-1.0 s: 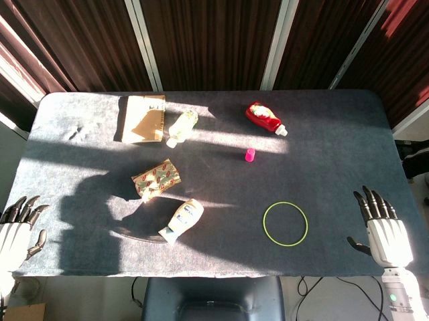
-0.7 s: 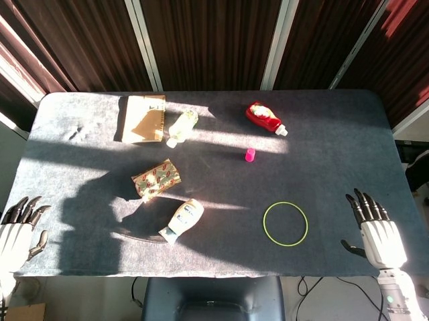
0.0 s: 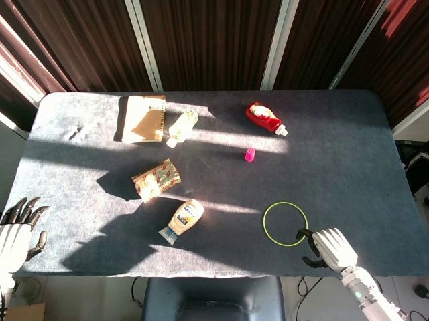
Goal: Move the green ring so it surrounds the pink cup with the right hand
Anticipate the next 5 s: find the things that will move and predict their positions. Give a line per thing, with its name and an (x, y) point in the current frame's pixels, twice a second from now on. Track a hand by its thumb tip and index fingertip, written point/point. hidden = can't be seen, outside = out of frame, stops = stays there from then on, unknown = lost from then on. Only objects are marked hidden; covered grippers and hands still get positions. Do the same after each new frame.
green ring: (286, 224) (286, 224) (286, 224) (286, 224) (286, 224) (290, 221) (292, 217) (293, 199) (284, 174) (267, 156) (254, 150)
right robot hand: (303, 257)/(298, 239) (296, 256)/(292, 241) (295, 249)/(292, 239) (294, 246)/(293, 239) (294, 245)/(294, 239) (297, 244)/(296, 238) (298, 240)/(299, 235) (300, 218)/(301, 214) (291, 194)/(292, 190) (273, 174)/(273, 170) (258, 167)/(259, 163)

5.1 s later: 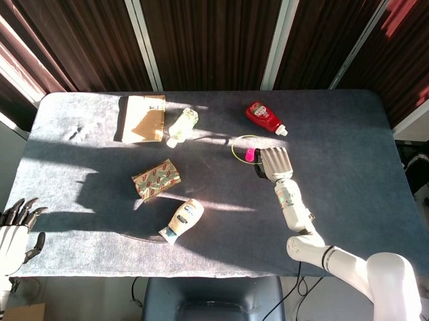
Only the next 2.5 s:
green ring: (253, 150) (248, 153) (245, 159) stops
right robot hand: (256, 167)/(257, 162) (252, 170)/(252, 166) (251, 181)/(247, 141) (286, 191)/(286, 150) (350, 220)/(357, 174) (359, 230)/(368, 185)

